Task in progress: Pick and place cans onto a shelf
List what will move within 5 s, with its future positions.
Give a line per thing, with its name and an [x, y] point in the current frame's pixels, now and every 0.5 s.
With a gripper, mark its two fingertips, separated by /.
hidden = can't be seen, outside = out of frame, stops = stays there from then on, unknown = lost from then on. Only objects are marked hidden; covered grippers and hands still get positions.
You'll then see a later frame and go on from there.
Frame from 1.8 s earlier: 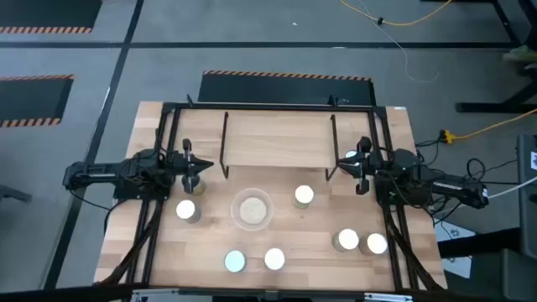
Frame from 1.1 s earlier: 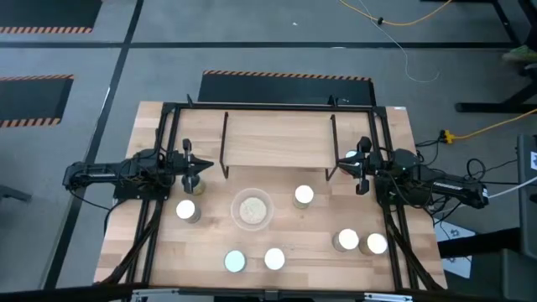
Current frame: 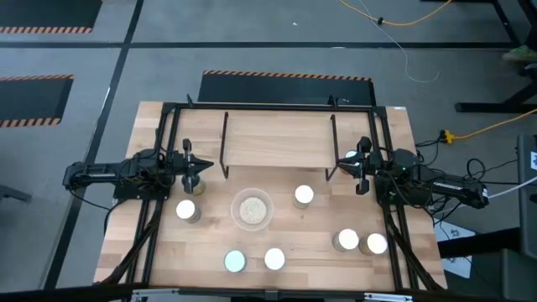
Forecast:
robot's right gripper: [337, 164]/[337, 161] [338, 175]/[337, 171] [345, 170]/[343, 166] [348, 173]/[343, 161] [363, 167]/[356, 152] [370, 134]/[376, 124] [375, 129]/[382, 116] [374, 133]/[381, 118] [366, 136]/[372, 122] [354, 150]/[362, 136] [355, 156]/[363, 142]

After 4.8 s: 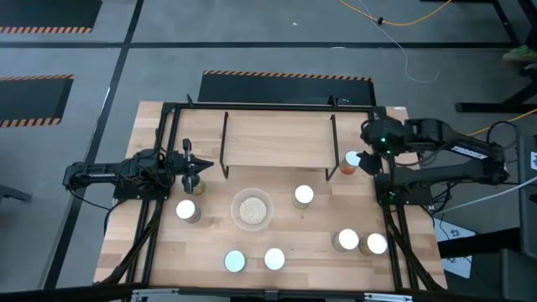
orange-labelled can: [351, 163] [351, 163] [351, 163] [351, 163] [350, 163] [350, 163] [349, 163] [347, 165] [347, 166] [348, 160] [351, 150]
robot's right gripper: [357, 156]/[365, 141] [356, 162]/[363, 149] [353, 170]/[360, 157] [353, 163]/[363, 152] [350, 163]/[360, 153] [349, 164]/[359, 153] [352, 161]/[358, 155] [354, 160]/[356, 157] [355, 158]/[356, 158] [356, 154]/[356, 154] [360, 143]/[360, 143]

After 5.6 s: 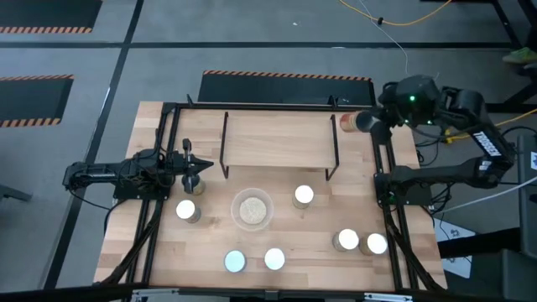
orange-labelled can: [355, 122] [331, 117] [325, 120] stops
robot's right gripper: [370, 113]/[370, 113] [342, 103]/[342, 103] [330, 110]/[331, 110] [326, 111]/[326, 111] [327, 110]/[327, 109] [326, 110]/[326, 109] [326, 109]/[326, 108] [326, 110]/[326, 107] [325, 110]/[326, 107] [326, 117]/[327, 114] [319, 147]/[319, 143]

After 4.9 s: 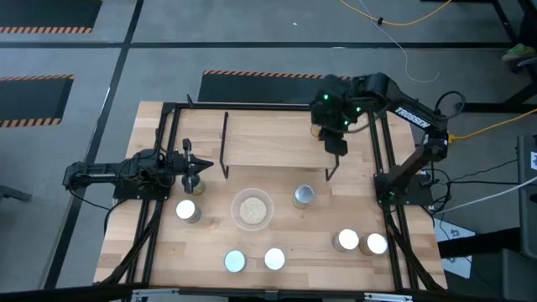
blue and white labelled can: [345, 240] [345, 240] [345, 240] [345, 240] [345, 240] [345, 240] [345, 240] hidden hidden hidden [367, 204]
brown-labelled can: [373, 244] [373, 244] [373, 244] [373, 244] [373, 244] [374, 244] [374, 244] [377, 245] [381, 246] [385, 247] [386, 247]
robot's right gripper: [320, 141]/[320, 137] [320, 177]/[319, 172] [323, 205]/[322, 201] [320, 221]/[319, 217] [334, 240]/[334, 237] [340, 248]/[341, 244] [339, 250]/[341, 247] [342, 248]/[344, 244] stops

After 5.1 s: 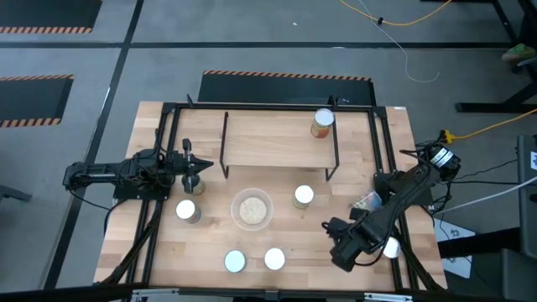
robot's right gripper: [344, 245]/[346, 241] [355, 219]/[357, 216] [359, 211]/[361, 208] [356, 210]/[358, 207] [354, 211]/[357, 207] [362, 217]/[364, 213] [363, 217]/[365, 214] [363, 214]/[364, 213] [371, 209]/[371, 209] [372, 209]/[373, 209] [376, 215]/[376, 214]

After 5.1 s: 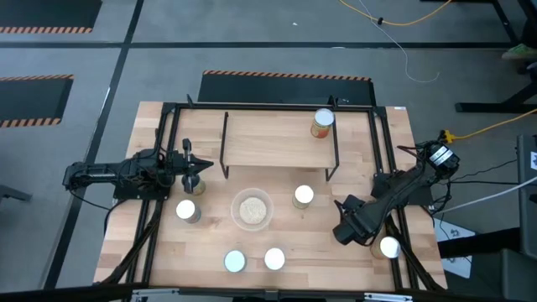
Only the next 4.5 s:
robot's right gripper: [376, 216]/[377, 215] [377, 215]/[377, 214] [377, 217]/[381, 213] [377, 211]/[378, 210] [376, 213]/[376, 213] [373, 216]/[373, 216] [357, 222]/[357, 221] [335, 209]/[335, 208] [321, 183]/[321, 182] [316, 150]/[316, 149]

